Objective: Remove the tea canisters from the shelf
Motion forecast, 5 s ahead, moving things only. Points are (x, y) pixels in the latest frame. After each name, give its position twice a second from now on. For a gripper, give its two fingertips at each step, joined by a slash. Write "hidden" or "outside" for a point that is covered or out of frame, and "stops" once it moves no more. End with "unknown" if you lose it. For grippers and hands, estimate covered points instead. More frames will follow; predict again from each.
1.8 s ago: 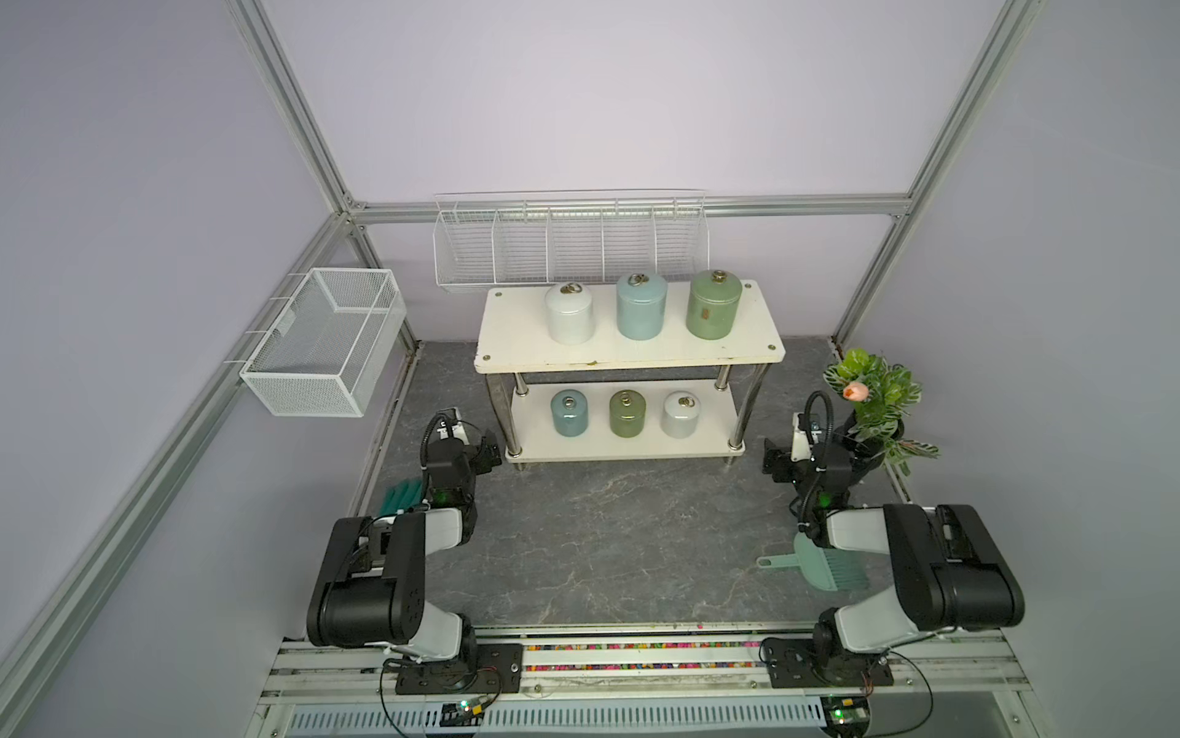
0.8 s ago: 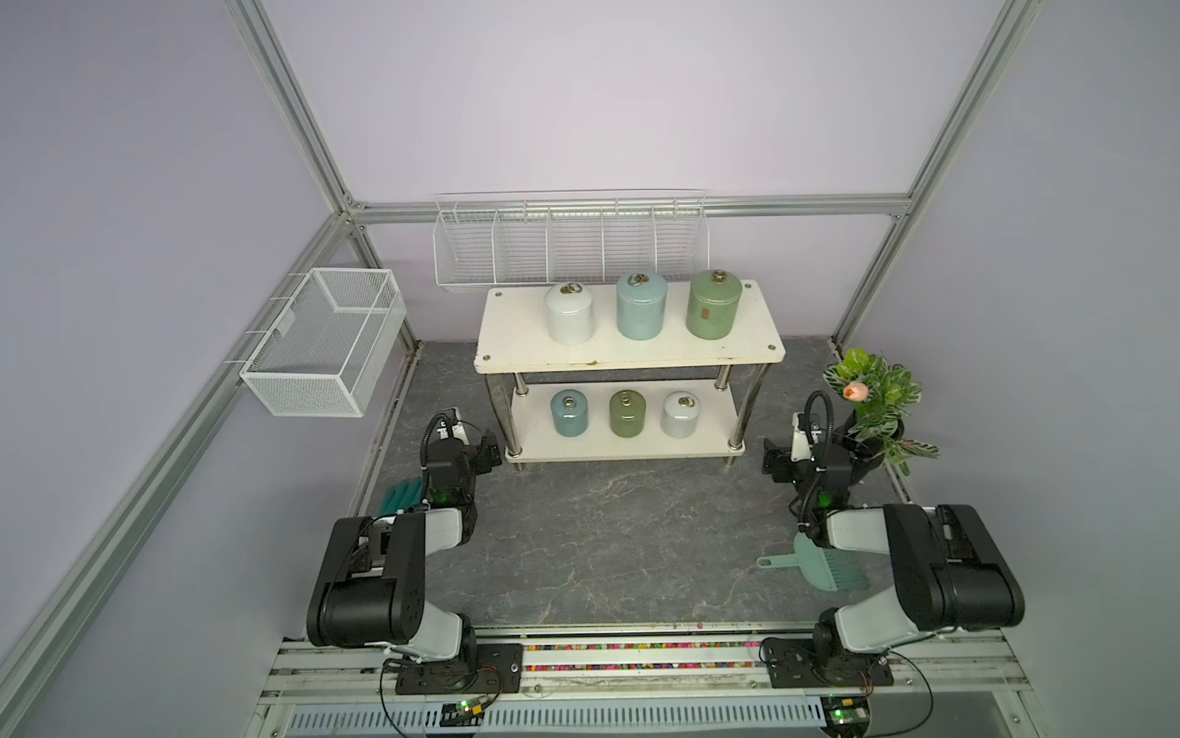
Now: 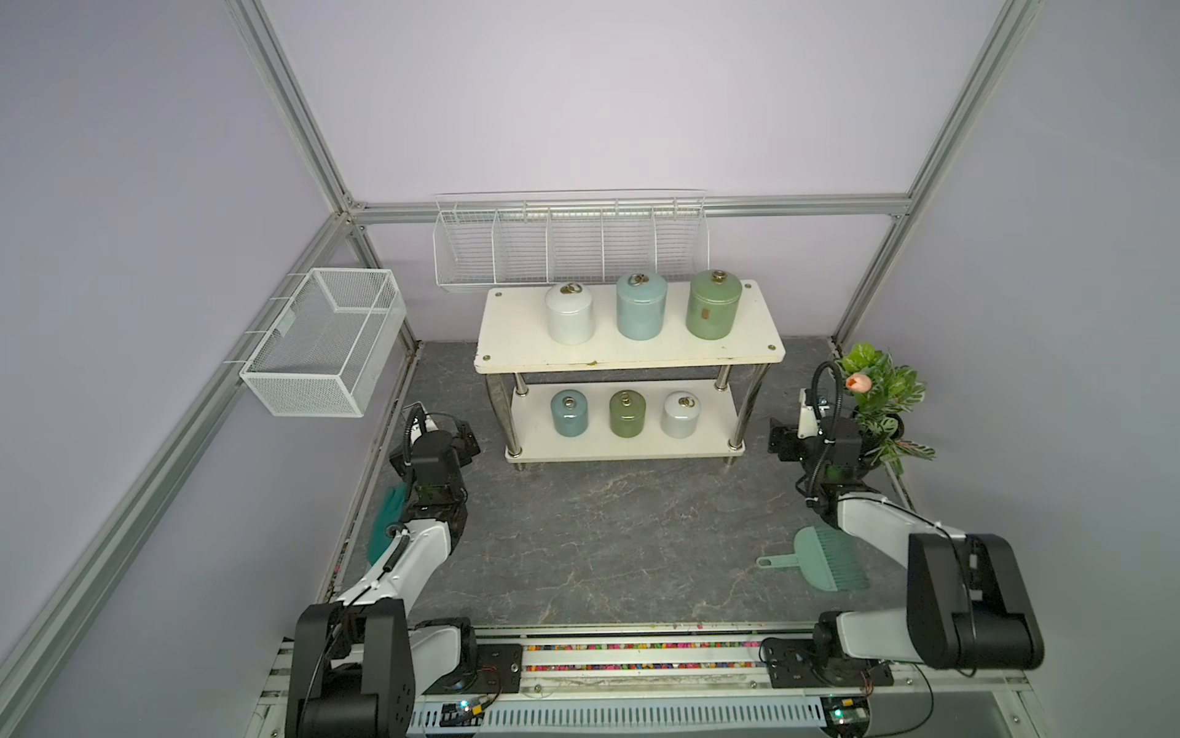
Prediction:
robot's left gripper: (407, 443)/(455, 423) (386, 456)/(433, 425) (392, 471)/(436, 437) (403, 464)/(445, 428) (397, 462)/(440, 425) (399, 458)/(443, 422) (437, 418)/(483, 397) (450, 362)/(491, 345) (482, 331)/(488, 328) (494, 325)/(495, 324) (495, 325)/(496, 324)
robot's right gripper: (774, 418)/(814, 419) (776, 423)/(817, 426) (759, 438)/(797, 443) (748, 473)/(785, 472) (727, 441)/(768, 436) (714, 425)/(761, 409) (734, 397)/(789, 377) (750, 371)/(810, 359) (756, 366)/(817, 356) (758, 359)/(816, 350) (728, 355)/(779, 343)

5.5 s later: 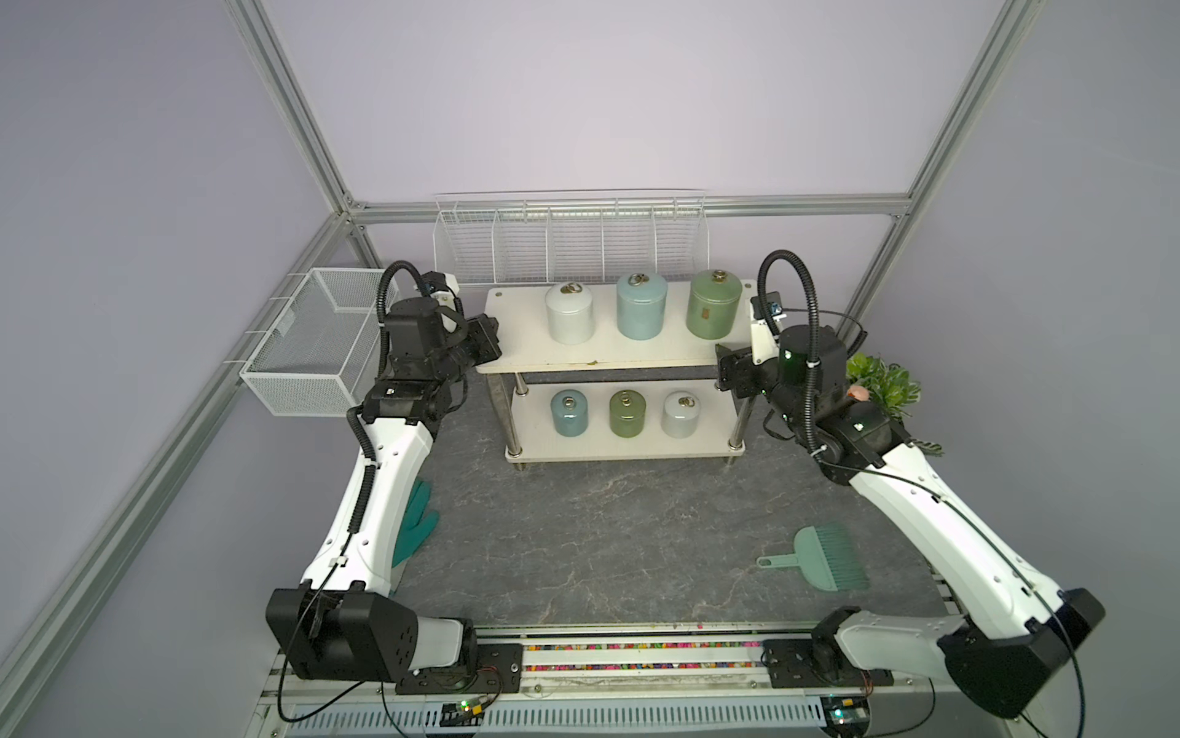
robot's right gripper: (722, 346)/(772, 334) (706, 336)/(754, 324) (700, 324)/(748, 315) (696, 319)/(743, 310) (693, 309)/(740, 303) (694, 303)/(742, 298) (696, 302)/(740, 298) (695, 303)/(738, 297) (696, 314)/(740, 305) (694, 327)/(735, 313) (692, 327)/(733, 315)

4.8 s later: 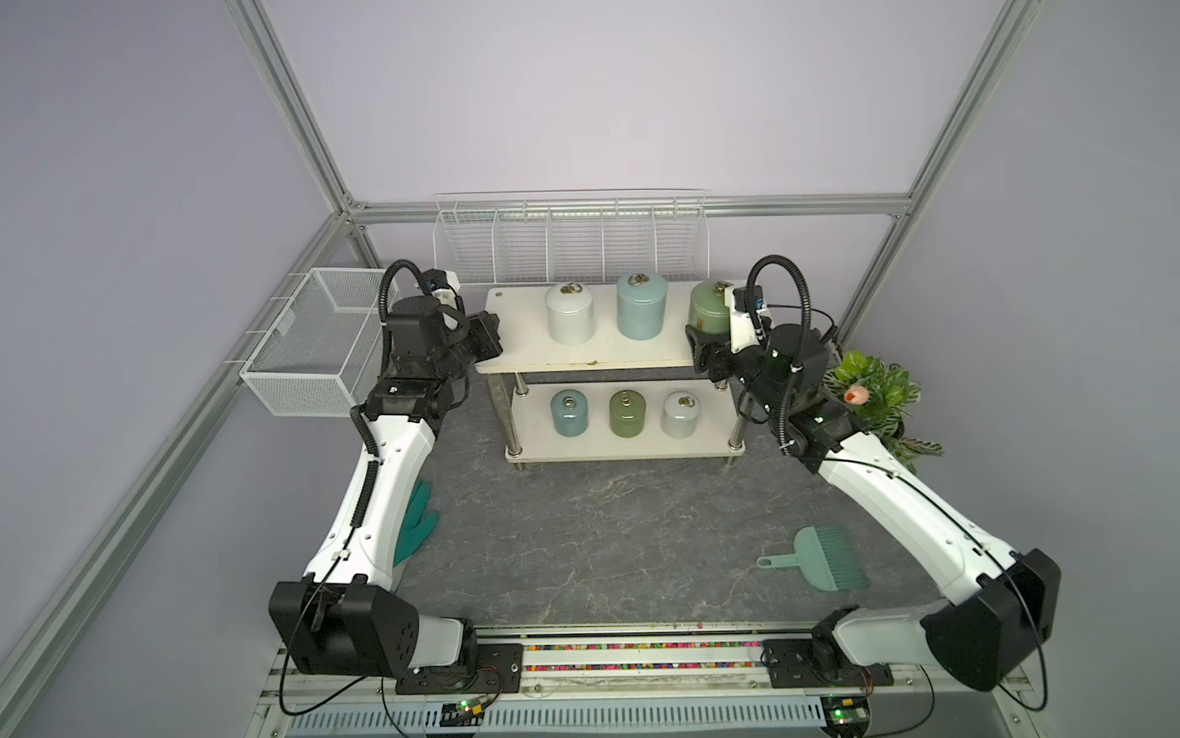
large green tea canister: (714, 314) (716, 321) (717, 325) (716, 325) (714, 325) (710, 325) (699, 340) (685, 363) (671, 392) (670, 419) (677, 445)
robot's right gripper: (691, 326)/(733, 314) (696, 334)/(737, 321) (695, 338)/(735, 324) (694, 338)/(735, 324) (692, 338)/(731, 323) (689, 338)/(728, 322) (685, 343)/(723, 324) (667, 377)/(701, 354) (649, 417)/(679, 393) (648, 437)/(676, 415) (659, 461)/(687, 440)

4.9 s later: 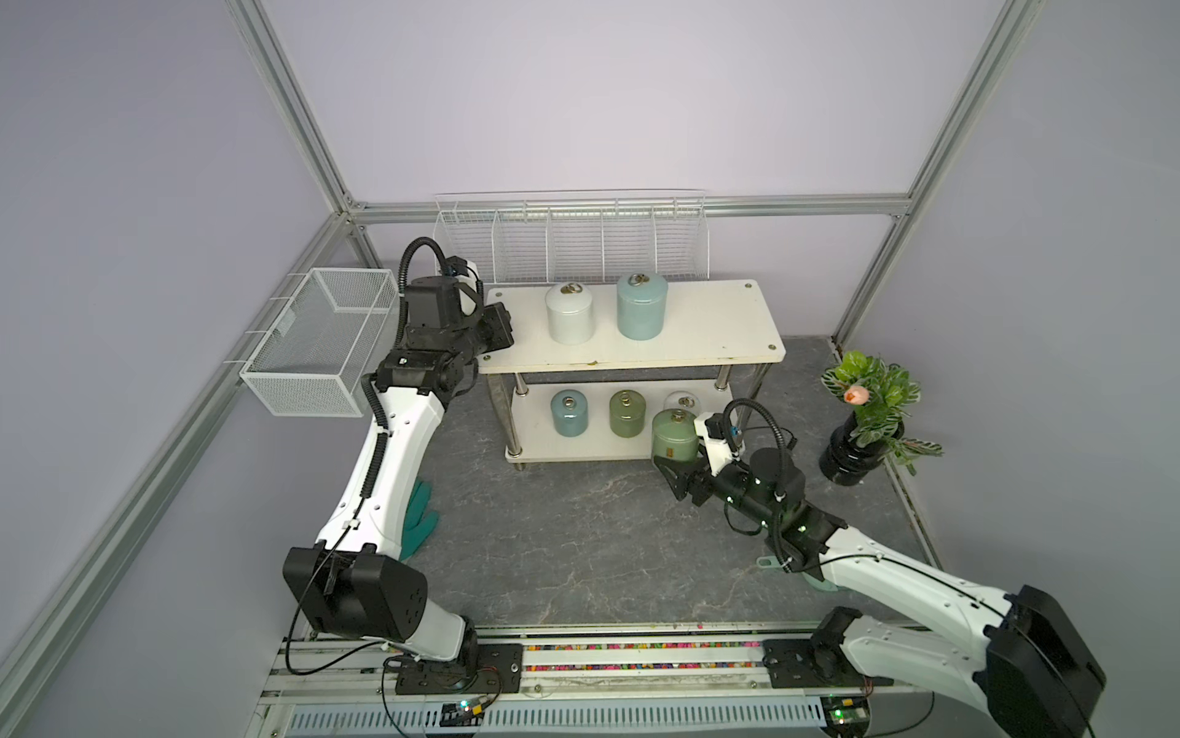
large green tea canister: (675, 439) (684, 463) (690, 482) (684, 493) (678, 489) (673, 493) (664, 493) (656, 494) stops
robot's left gripper: (508, 317)/(510, 317) (510, 317)/(512, 317) (514, 318)/(515, 317) (515, 318)/(517, 317) (523, 317)/(525, 317) (523, 317)/(525, 317) (524, 317)/(525, 317) (524, 317)/(526, 317) (525, 317)/(527, 317) (529, 326)/(534, 326) (504, 333)/(554, 344)
robot's right gripper: (656, 455)/(684, 434) (666, 477)/(695, 458) (672, 494)/(701, 476) (667, 505)/(696, 489) (661, 501)/(690, 486) (652, 508)/(682, 493) (645, 506)/(676, 491) (636, 516)/(671, 496) (635, 520)/(668, 501) (662, 530)/(696, 509) (688, 516)/(726, 498)

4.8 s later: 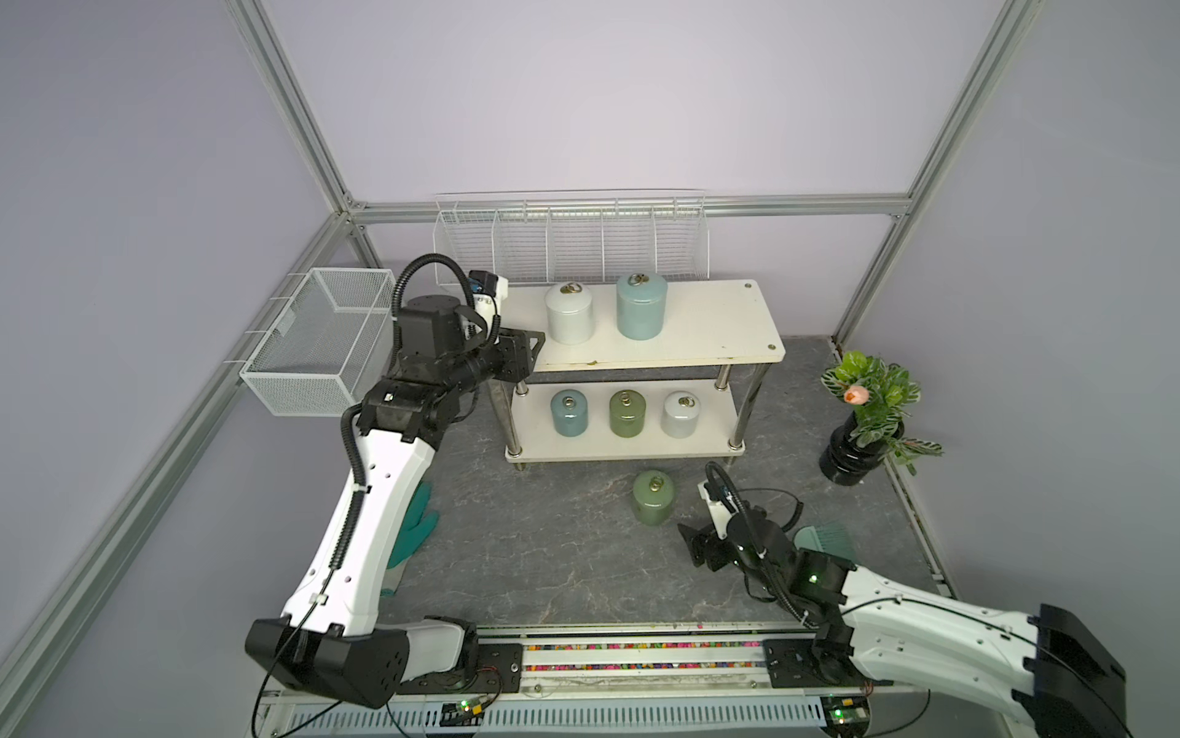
robot's left gripper: (518, 334)/(544, 337) (528, 351)/(570, 365) (537, 365)/(574, 385) (515, 392)/(558, 408) (524, 406)/(564, 425) (528, 408)/(566, 427) (530, 408)/(567, 427) (535, 407)/(571, 427) stops
robot's right gripper: (678, 524)/(714, 505) (690, 499)/(730, 481) (680, 467)/(723, 445) (669, 429)/(714, 405) (656, 377)/(704, 353) (648, 362)/(691, 337) (641, 356)/(684, 331) (632, 335)/(673, 313) (620, 322)/(660, 300) (617, 316)/(657, 297) (611, 309)/(651, 290)

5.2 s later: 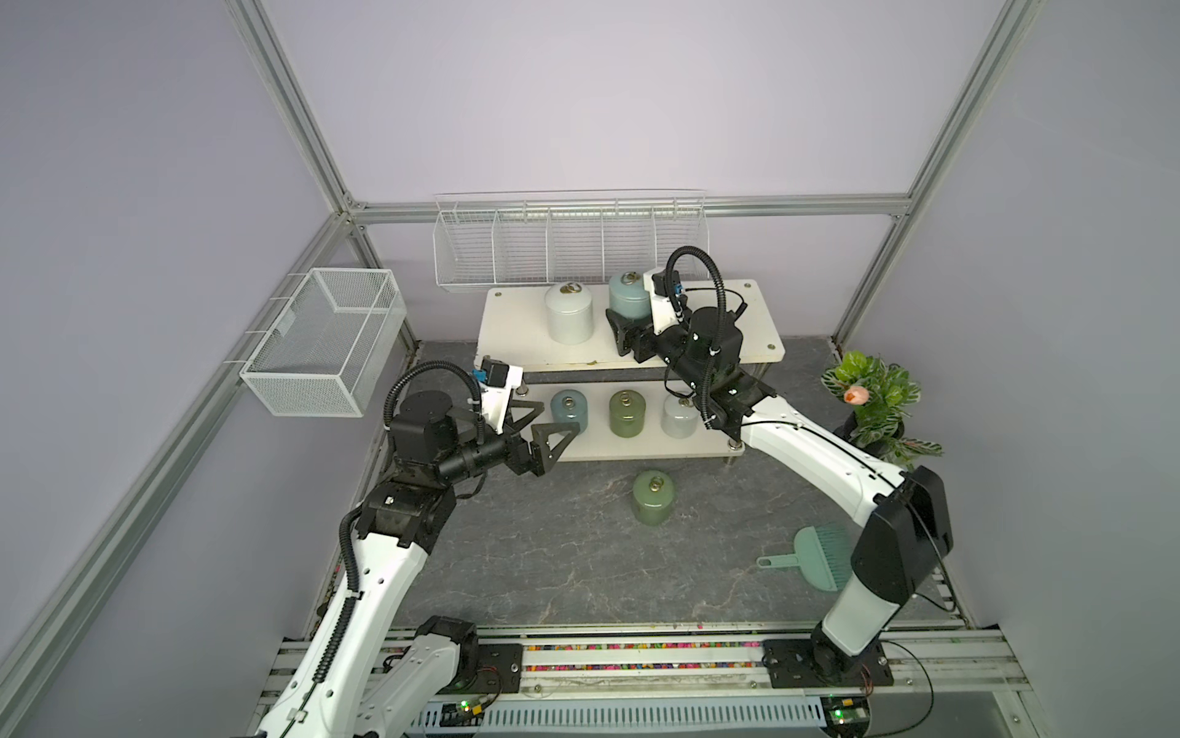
large blue tea canister: (632, 303) (632, 303) (632, 303) (629, 304) (633, 309) (639, 315) (648, 323) (658, 328) (666, 333) (690, 356) (708, 375)
robot's right gripper: (610, 307)/(650, 289) (609, 306)/(653, 287) (611, 306)/(650, 289) (609, 308)/(645, 290) (611, 314)/(648, 294) (618, 324)/(655, 302) (627, 332)/(664, 309) (636, 339)/(673, 316) (641, 338)/(680, 314) (665, 355)/(705, 331) (687, 392)/(726, 370)

